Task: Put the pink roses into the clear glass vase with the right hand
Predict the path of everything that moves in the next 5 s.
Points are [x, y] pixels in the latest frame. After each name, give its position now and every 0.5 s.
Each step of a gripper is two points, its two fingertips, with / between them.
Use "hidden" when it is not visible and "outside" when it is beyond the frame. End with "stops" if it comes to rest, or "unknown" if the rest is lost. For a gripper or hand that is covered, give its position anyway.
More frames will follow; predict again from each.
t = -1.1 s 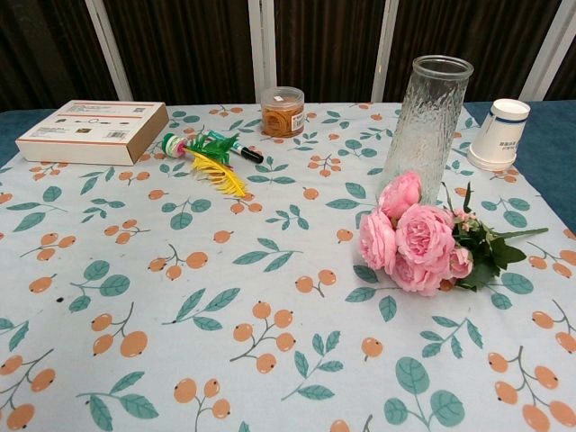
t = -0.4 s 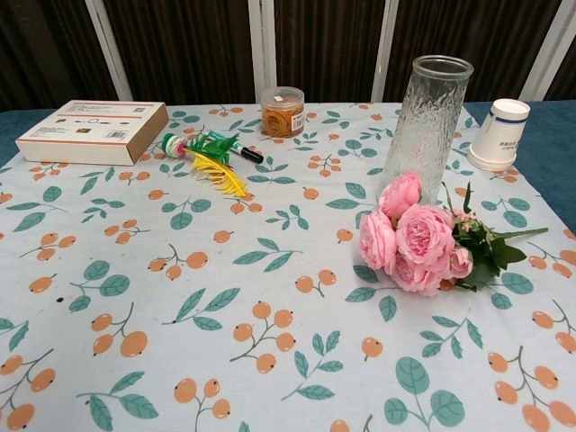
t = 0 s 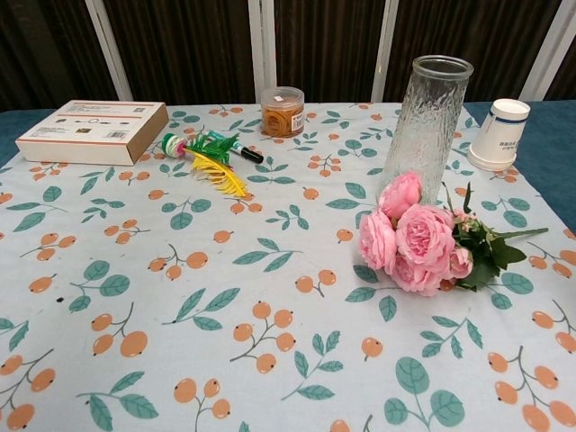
pink rose bouquet: [437, 238] [437, 238] [437, 238] [441, 234] [465, 184] [531, 22] [549, 11] [461, 13] [446, 15] [463, 12] [460, 18]
orange-tipped robot gripper: outside [451, 192]/[496, 291] [419, 189]/[451, 274] [413, 191]/[435, 265] [434, 150]/[446, 199] [494, 0]/[502, 17] outside outside outside outside outside

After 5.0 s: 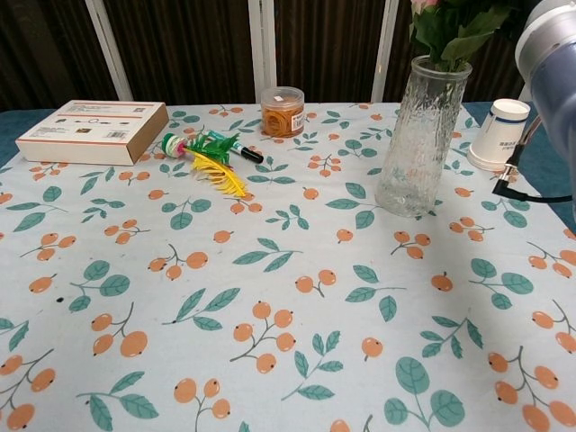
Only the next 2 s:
pink rose bouquet: [460, 18] [461, 25] [466, 32] [470, 36] [468, 38]
orange-tipped robot gripper: outside [464, 0]/[444, 1] [494, 5]/[452, 24] [525, 18]/[480, 71] outside

